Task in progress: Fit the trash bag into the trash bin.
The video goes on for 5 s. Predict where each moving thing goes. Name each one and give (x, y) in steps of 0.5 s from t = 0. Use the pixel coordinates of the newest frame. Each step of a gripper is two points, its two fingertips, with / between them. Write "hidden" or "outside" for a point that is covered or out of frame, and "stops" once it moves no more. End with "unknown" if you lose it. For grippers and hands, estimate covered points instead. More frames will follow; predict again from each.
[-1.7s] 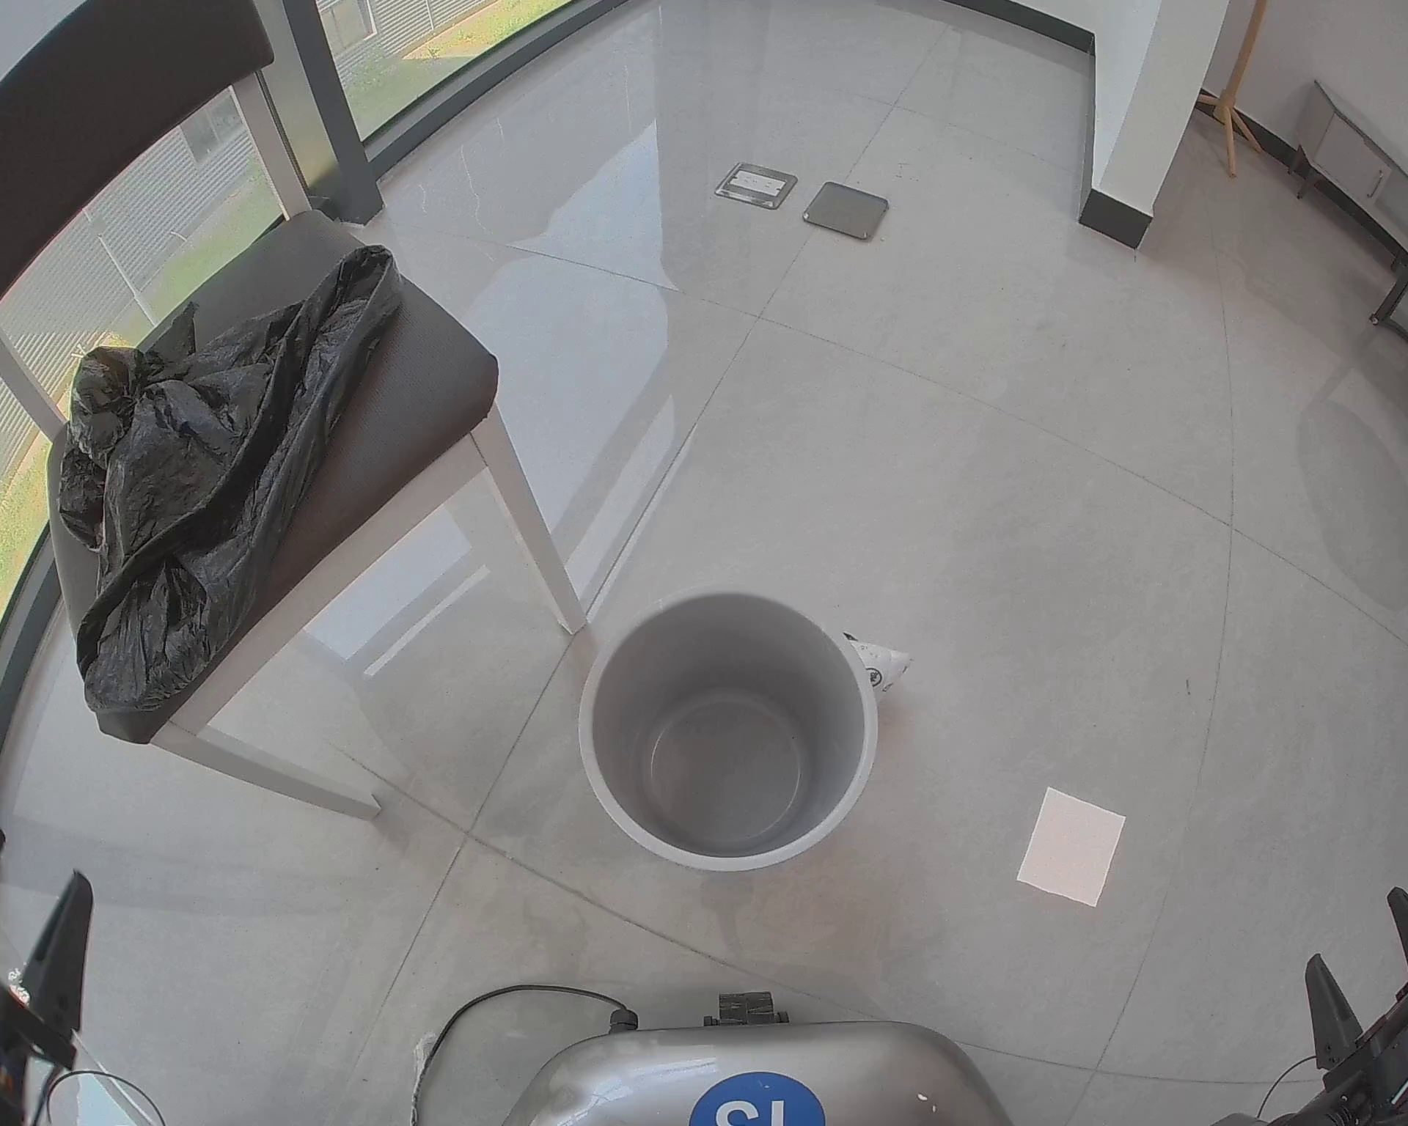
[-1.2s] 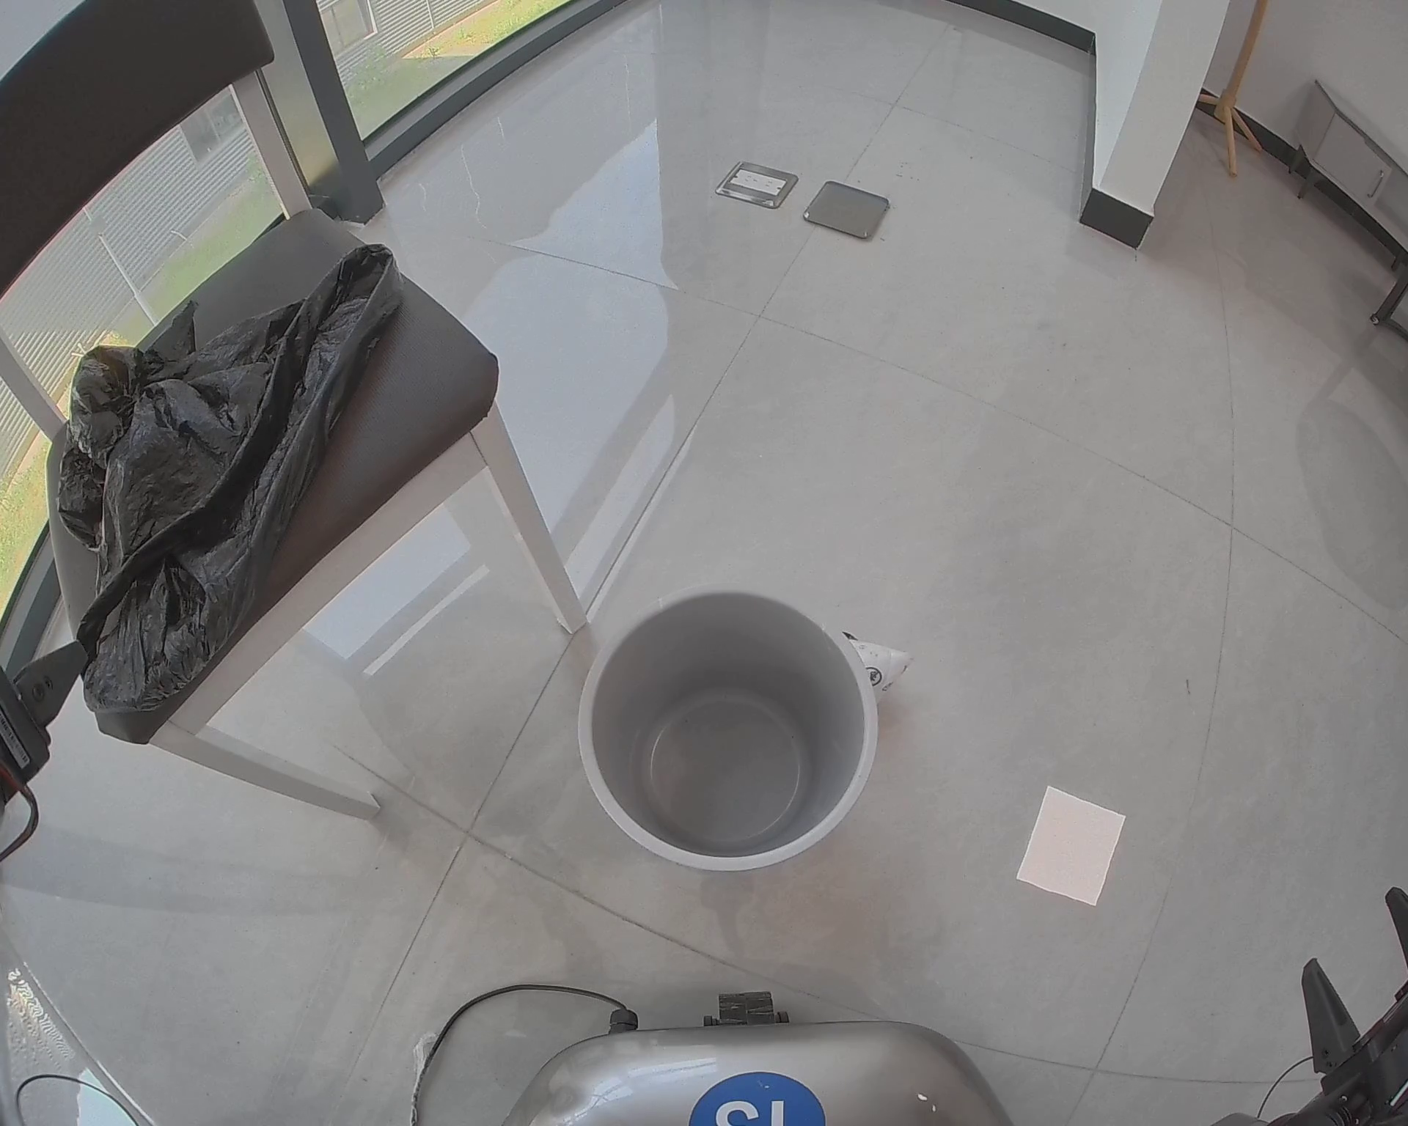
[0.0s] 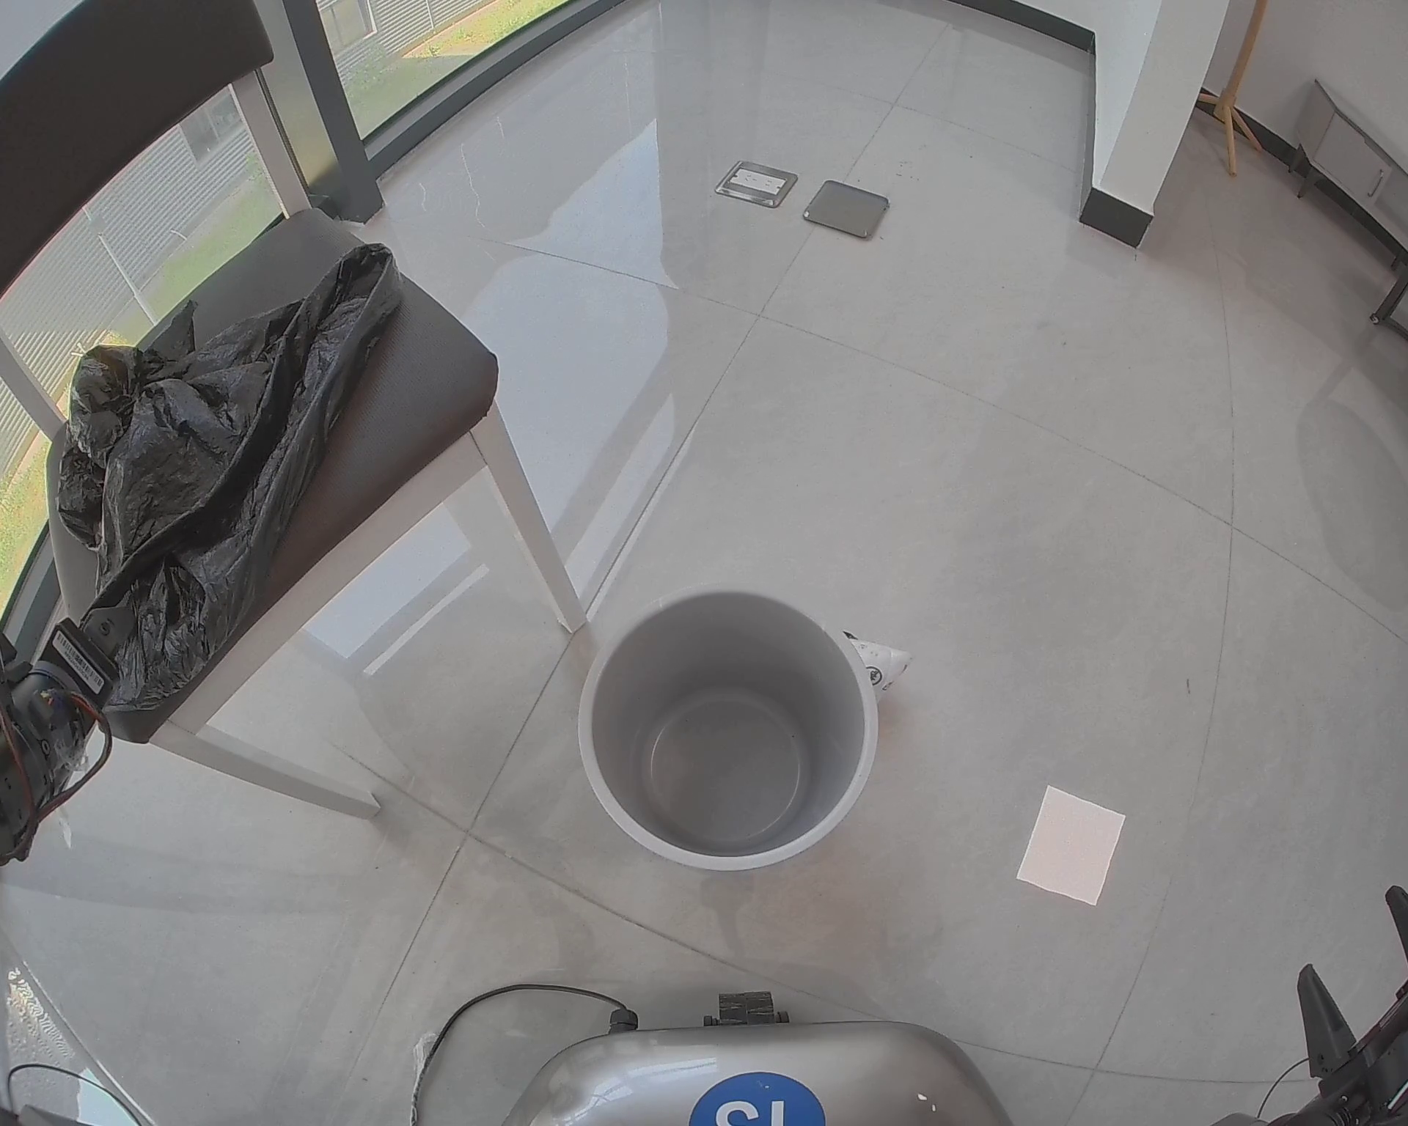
black trash bag: (213, 473) (215, 477) (216, 482) (218, 486) (279, 497) (408, 614) (478, 550) (491, 323) (519, 312) (590, 392) (585, 419)
robot's left gripper: (79, 724)/(135, 628) (114, 683)/(116, 679) (115, 713)/(118, 709) (108, 633)/(112, 631) (108, 453)/(111, 453) (259, 439)/(263, 441) (328, 268)/(334, 267) (406, 18)/(415, 13) outside (645, 221)/(655, 219) (570, 152)/(579, 150)
robot's right gripper: (1313, 963)/(1391, 893) (1313, 962)/(1391, 893) (1315, 960)/(1391, 894) (1315, 959)/(1390, 895) (1308, 969)/(1388, 894) (1305, 972)/(1387, 894) (1373, 896)/outside (1328, 812)/(1386, 730) (1200, 631)/(1266, 569) (1054, 547)/(1134, 489) (1022, 593)/(1104, 525)

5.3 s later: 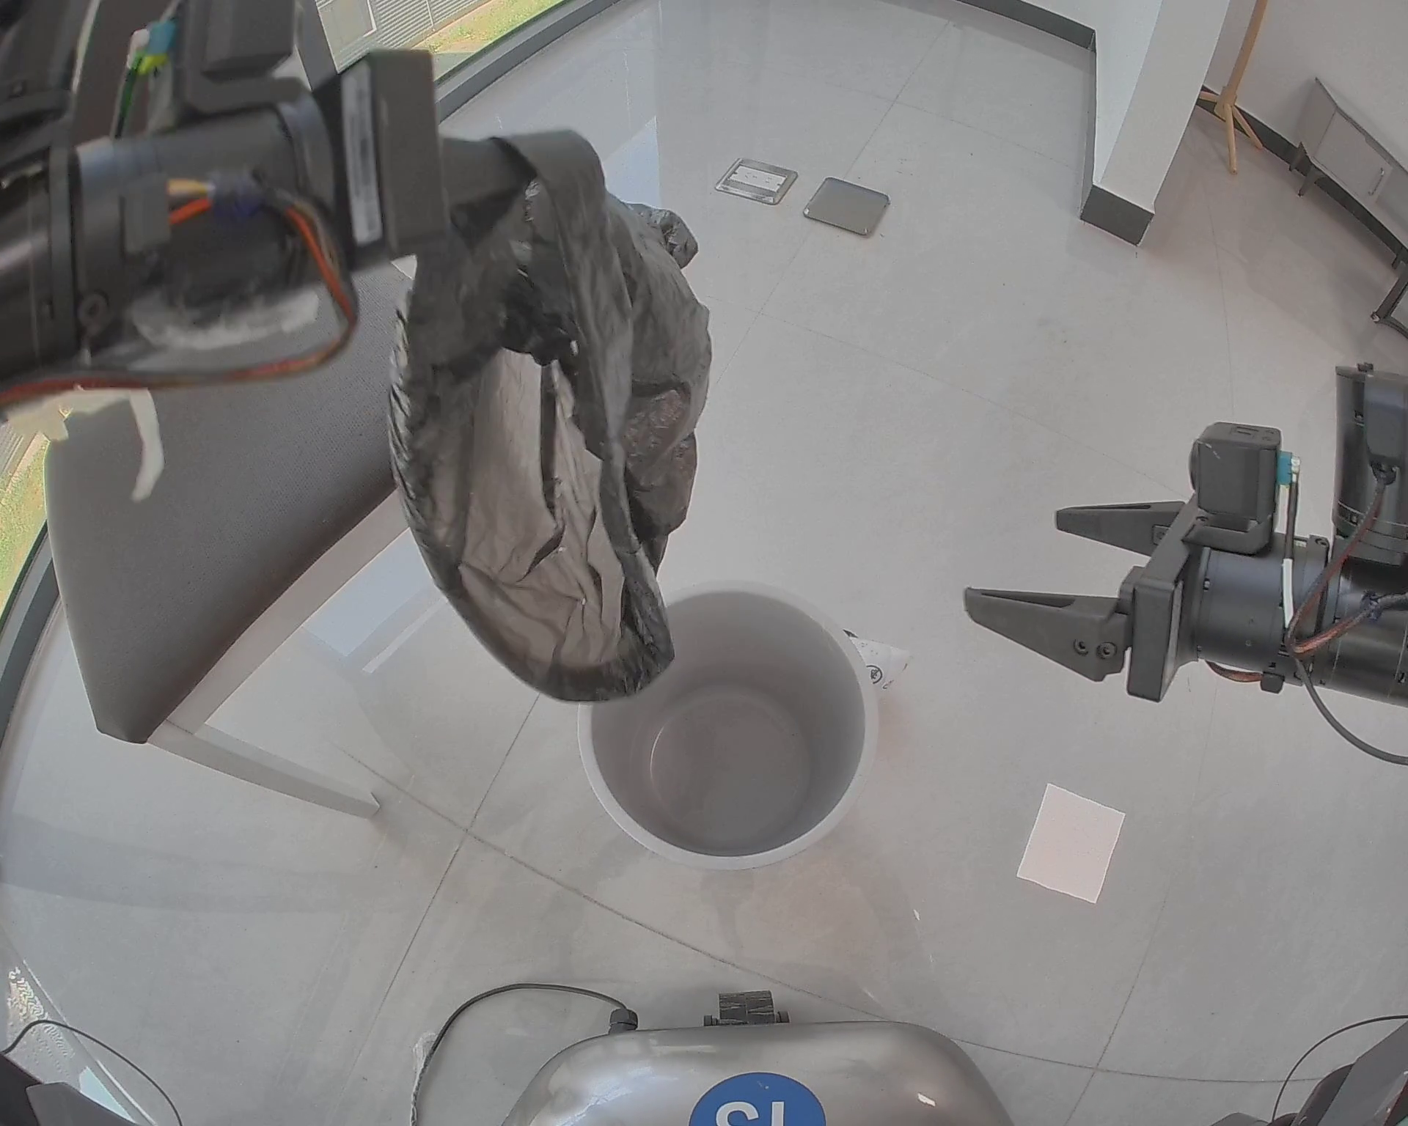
black trash bag: (548, 413) (510, 336) (499, 257) (564, 227) (496, 213) (496, 207) (513, 212) (521, 275) (628, 521) (776, 791) (769, 807)
robot's left gripper: (531, 165)/(540, 163) outside outside outside outside outside outside outside (555, 147)/(565, 142) (569, 646)/(577, 648) (607, 713)/(615, 715)
robot's right gripper: (970, 595)/(1057, 522) (850, 602)/(951, 517) (786, 575)/(896, 489) (632, 575)/(765, 494) (650, 525)/(780, 458) (605, 459)/(742, 401) (607, 424)/(704, 388) (652, 484)/(659, 482) (828, 840)/(833, 834) (965, 999)/(968, 993) (937, 942)/(940, 937)

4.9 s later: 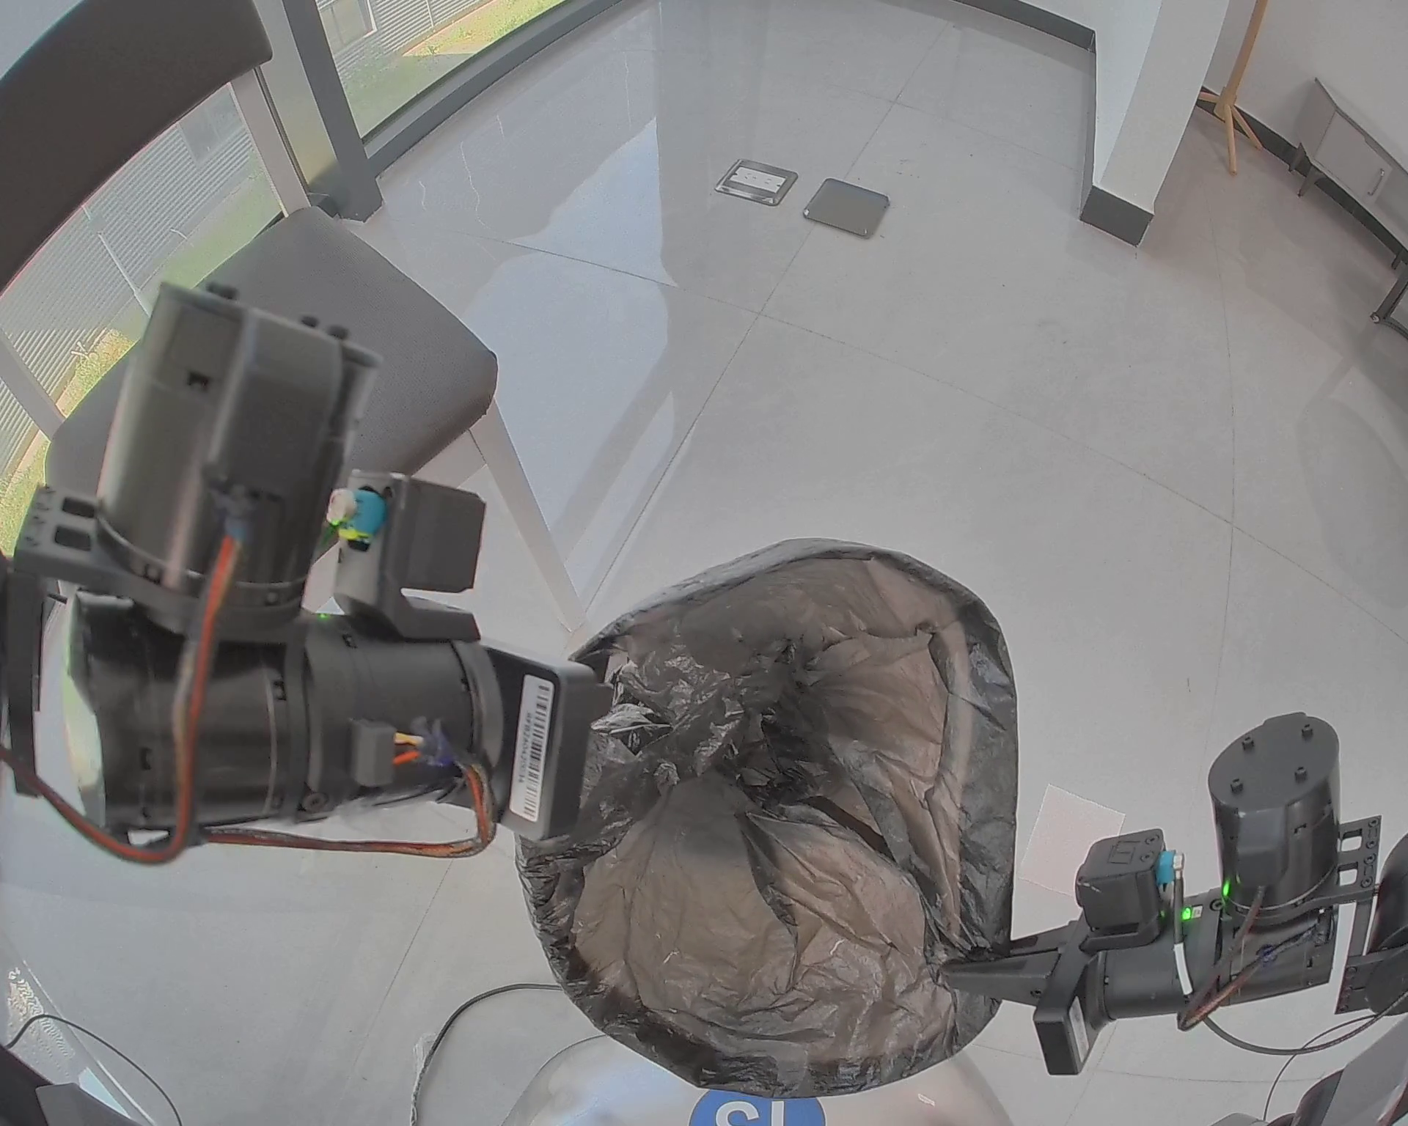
black trash bag: (774, 820) (755, 772) (761, 726) (750, 719) (727, 722) (712, 721) (703, 718) (711, 721) (722, 726) stops
robot's left gripper: (602, 706)/(610, 709) (611, 690)/(618, 691) (598, 621)/(604, 621) (579, 649)/(584, 650) (545, 665)/(551, 665) (519, 679)/(524, 679) (527, 646)/(532, 646) (519, 624)/(525, 624) (456, 607)/(566, 609) (462, 539)/(586, 539) (472, 449)/(612, 444)
robot's right gripper: (947, 972)/(951, 967) (898, 886)/(902, 883) (930, 802)/(934, 799) (923, 765)/(926, 762) (898, 734)/(902, 732) (869, 747)/(914, 713) (854, 712)/(933, 652) (882, 704)/(962, 638) (930, 712)/(1010, 644) (996, 711)/(1067, 651) (937, 707)/(1003, 651)

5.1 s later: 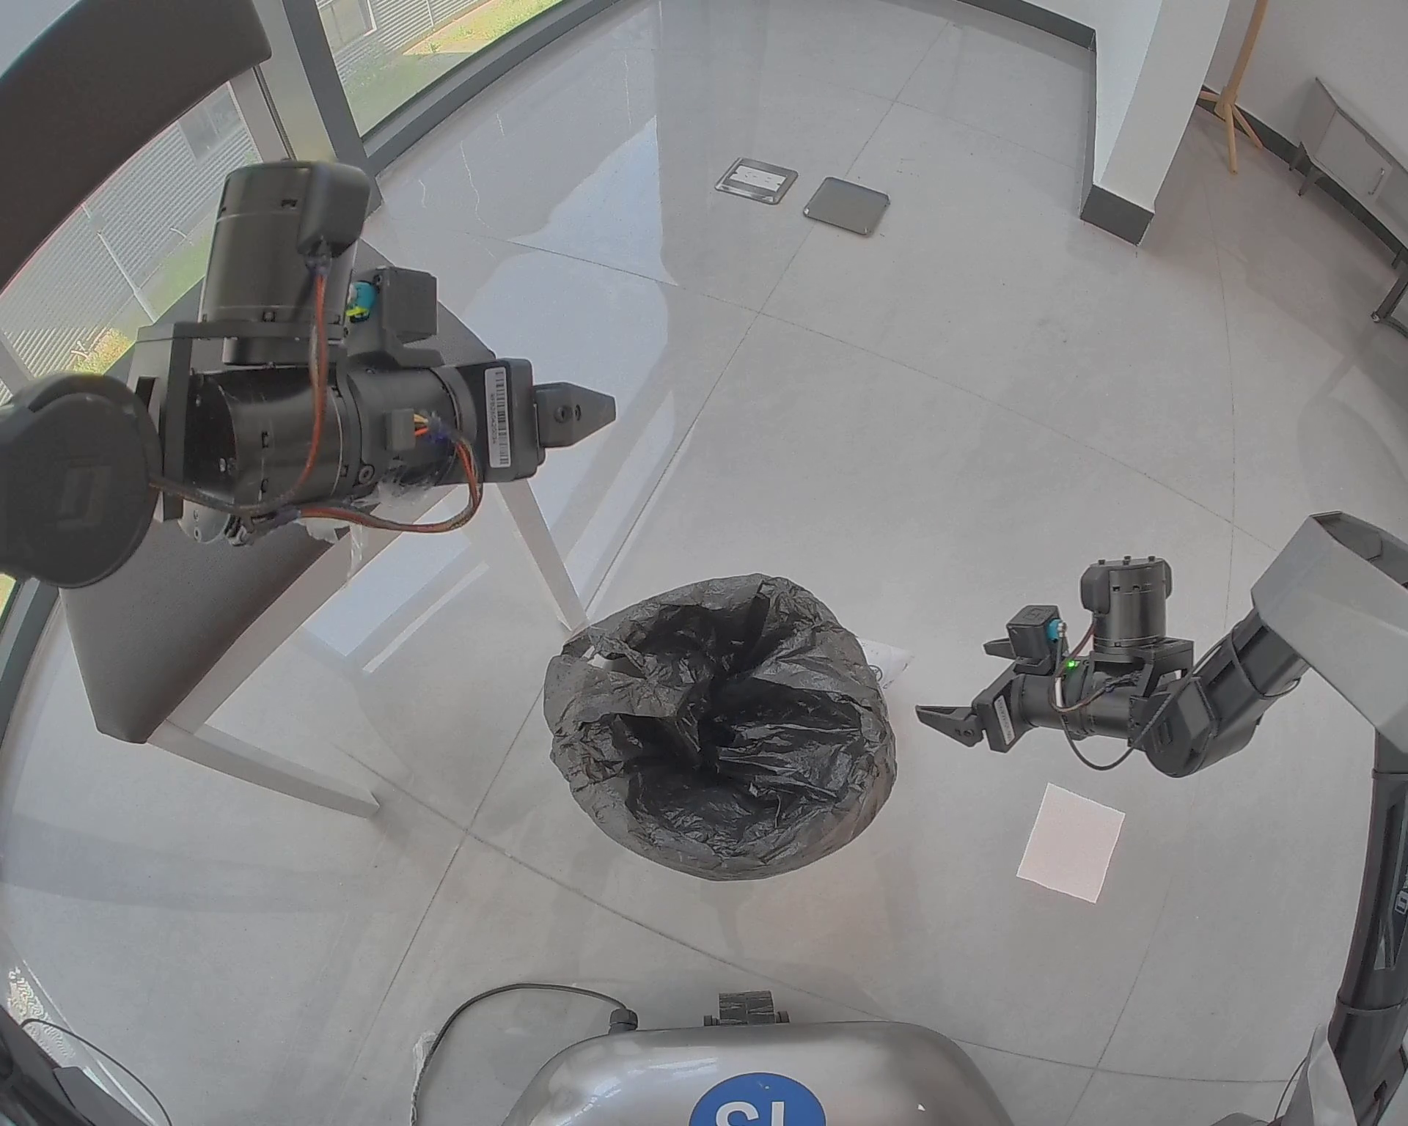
white paper cup: (873, 664) (873, 664) (884, 669) (884, 667) (879, 654) (874, 644) stops
robot's left gripper: (469, 432)/(612, 424) (457, 336)/(605, 312) (462, 292)/(610, 264) (465, 285)/(613, 256) (474, 286)/(620, 259) (481, 284)/(628, 257) (487, 280)/(634, 252) (489, 285)/(636, 258) (497, 293)/(645, 267) (501, 293)/(649, 268) (506, 286)/(654, 261)
robot's right gripper: (919, 710)/(984, 652) (870, 716)/(933, 658) (853, 702)/(913, 645) (852, 707)/(910, 651) (843, 694)/(900, 638) (838, 698)/(893, 642) (863, 672)/(865, 670) (876, 696)/(878, 693) (913, 727)/(946, 689) (893, 610)/(950, 548) (853, 654)/(904, 595)

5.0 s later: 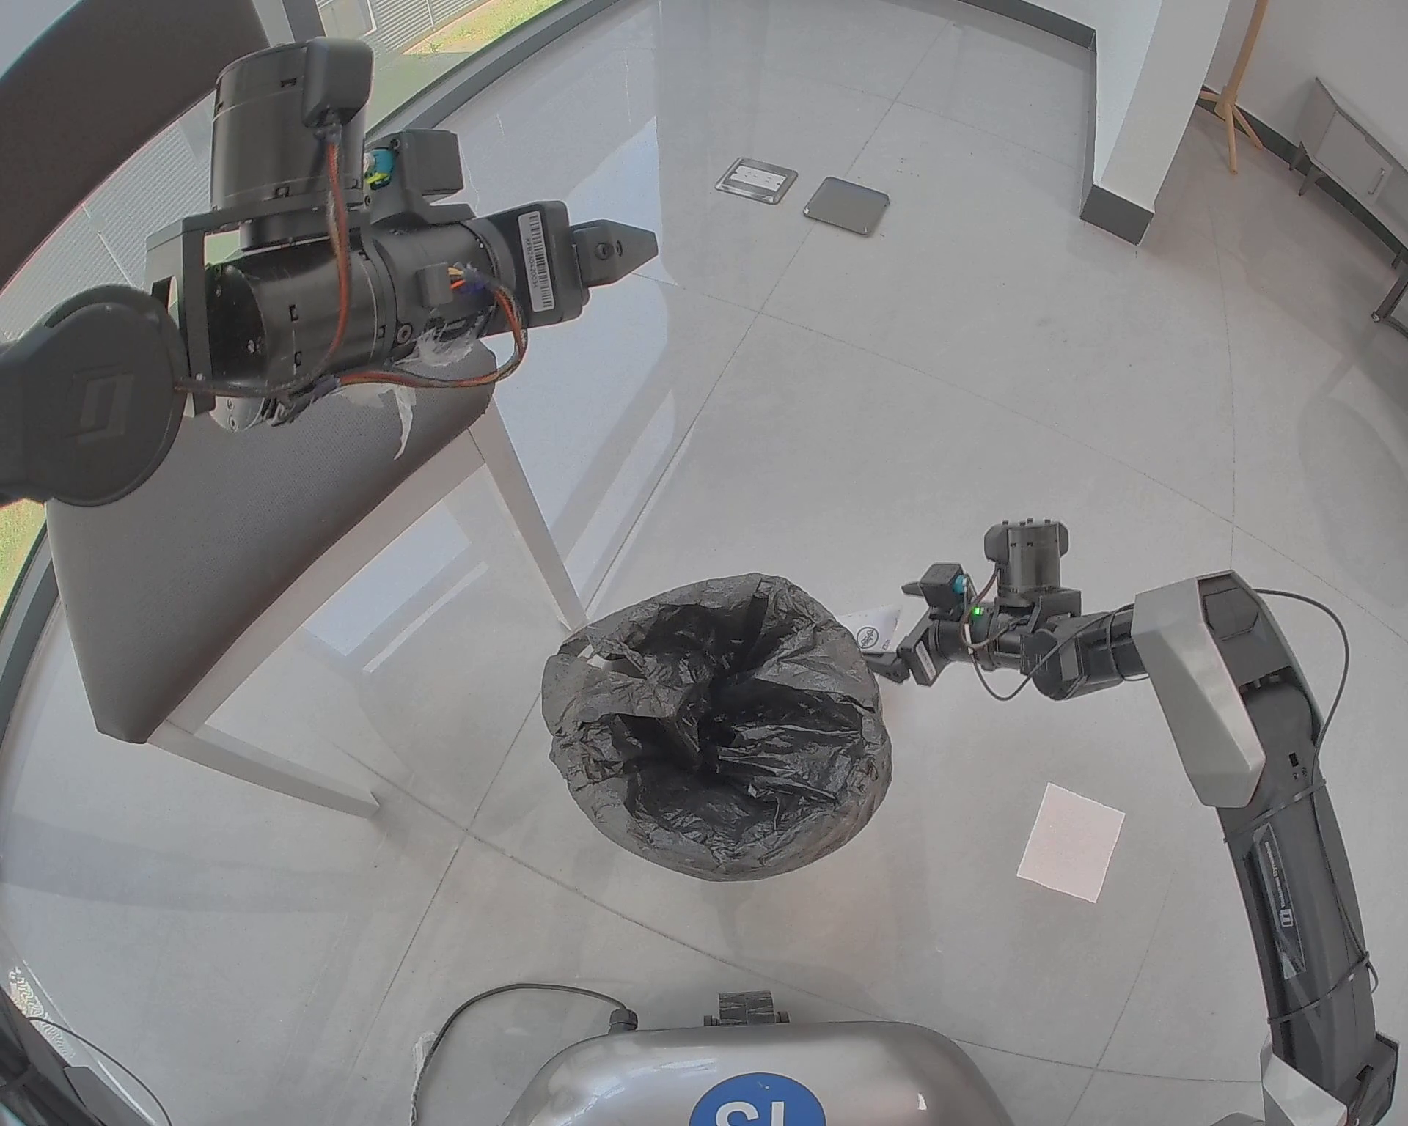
black trash bag: (719, 728) (719, 728) (719, 728) (758, 761) (770, 775) stops
white paper cup: (867, 636) (867, 638) (867, 640) (899, 665) (909, 675) (911, 680) (911, 680) hidden (888, 678) (897, 679) (904, 680)
robot's left gripper: (506, 286)/(654, 261) (517, 282)/(665, 257) (497, 340)/(646, 328) (463, 379)/(612, 385) (469, 354)/(620, 356) (460, 359)/(610, 360) (446, 351)/(595, 351) (450, 322)/(600, 318) (458, 326)/(608, 323) (457, 330)/(606, 327) (460, 345)/(610, 344)
robot's right gripper: (853, 654)/(904, 595) (854, 694)/(902, 637) (890, 597)/(944, 533) (927, 618)/(982, 548) (931, 645)/(984, 582) (904, 644)/(955, 586) (865, 685)/(913, 627) (857, 705)/(904, 647) (876, 669)/(878, 666) (881, 652)/(883, 649) (924, 637)/(926, 634)

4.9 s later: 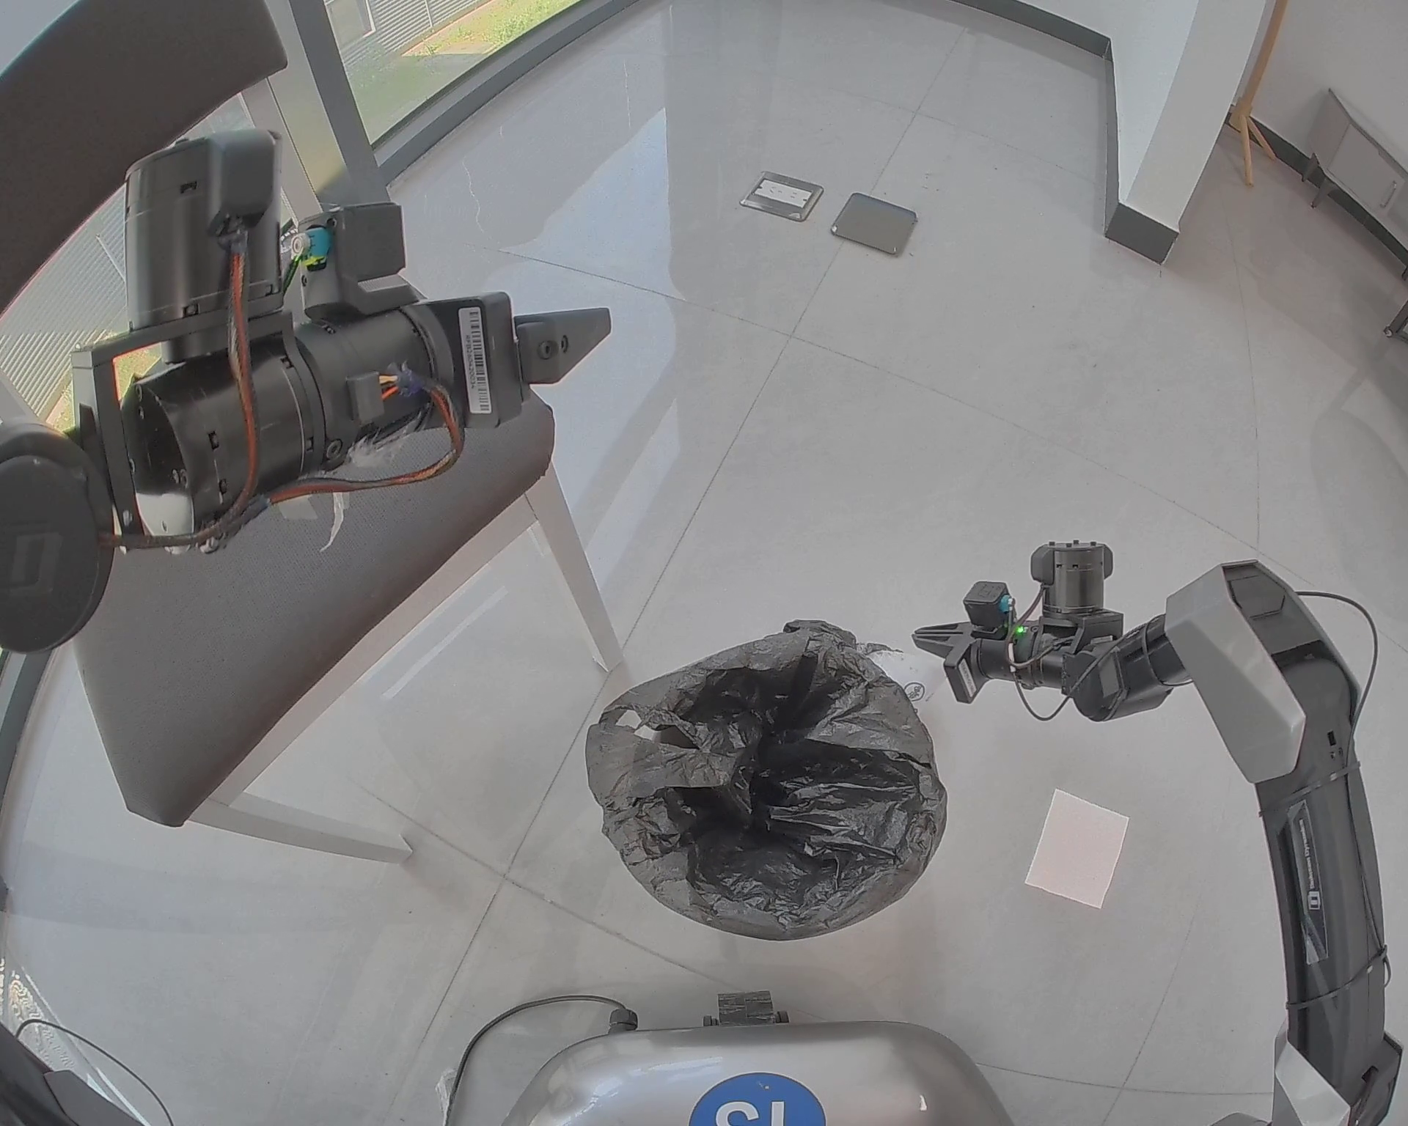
robot's left gripper: (458, 339)/(608, 337) (460, 375)/(609, 379) (463, 369)/(612, 373) (487, 370)/(637, 376) (492, 371)/(643, 377) (473, 380)/(624, 386) (465, 374)/(616, 379) (465, 367)/(616, 370) stops
robot's right gripper: (916, 640)/(918, 637) (931, 618)/(933, 615) (932, 607)/(935, 604) (910, 623)/(955, 568) (909, 651)/(957, 589) (895, 688)/(941, 628) (881, 712)/(925, 655) (879, 711)/(915, 665) (896, 706)/(898, 703) (877, 724)/(919, 669) (873, 822)/(911, 773)

